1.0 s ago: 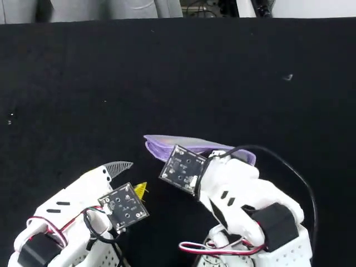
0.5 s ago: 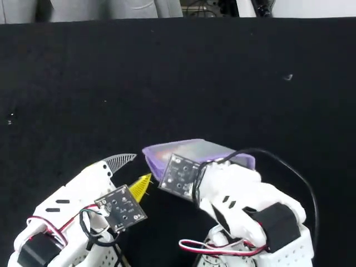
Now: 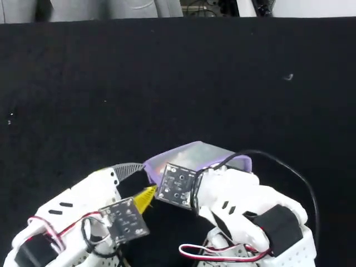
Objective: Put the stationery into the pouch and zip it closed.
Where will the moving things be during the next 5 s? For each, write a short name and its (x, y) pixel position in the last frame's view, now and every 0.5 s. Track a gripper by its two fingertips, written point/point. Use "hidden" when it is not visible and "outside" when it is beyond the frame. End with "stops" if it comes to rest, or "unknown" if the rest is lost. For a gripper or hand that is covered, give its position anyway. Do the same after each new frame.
translucent purple zipper pouch: (197, 162) (197, 162) (198, 161) (199, 159) (199, 154) (199, 150) (199, 149) (199, 149) (198, 149) (197, 150) (186, 125)
white pen with orange end: (181, 164) (181, 161) (181, 158) (181, 154) (183, 153) (184, 152) (184, 152) (185, 152) (184, 152) (180, 152) (177, 141)
light blue glue stick: (195, 157) (194, 155) (193, 153) (193, 151) (193, 149) (193, 148) (193, 148) (193, 148) (193, 148) hidden (186, 127)
left gripper: (146, 165)/(157, 186) (150, 168)/(162, 190) (157, 167)/(166, 188) (169, 160)/(170, 176) (171, 160)/(173, 174) (172, 161)/(174, 173) (172, 161)/(174, 172) (172, 161)/(174, 172) (171, 160)/(173, 171) (161, 151)/(172, 170) (134, 126)/(159, 144)
right gripper: (171, 179)/(175, 175) (173, 176)/(176, 172) (174, 174)/(178, 170) (175, 174)/(179, 170) (205, 162)/(208, 158) (235, 152)/(240, 149) (259, 139)/(264, 136) (279, 128)/(283, 125) (300, 120)/(303, 117) (295, 118)/(299, 115) (272, 101)/(276, 98)

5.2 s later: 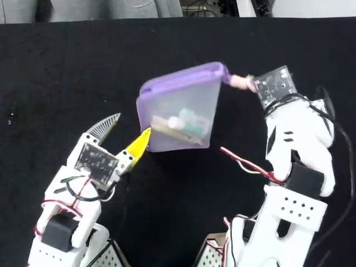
translucent purple zipper pouch: (179, 108) (175, 101) (170, 94) stops
white pen with orange end: (177, 134) (174, 120) (170, 106) stops
light blue glue stick: (186, 127) (181, 109) (176, 92) stops
white eraser: (194, 119) (189, 104) (185, 88) stops
left gripper: (121, 113)/(151, 127) (110, 113)/(140, 123) (100, 114)/(130, 120) (87, 128)/(108, 132) (74, 143)/(86, 144) (66, 152)/(72, 152) (66, 154)/(72, 154) (66, 156)/(71, 156) stops
right gripper: (260, 90)/(264, 86) (239, 101)/(248, 95) (219, 112)/(232, 103) (234, 128)/(244, 122) (249, 143)/(256, 141) (258, 154)/(263, 153) (256, 156)/(262, 155) (255, 158)/(260, 157) stops

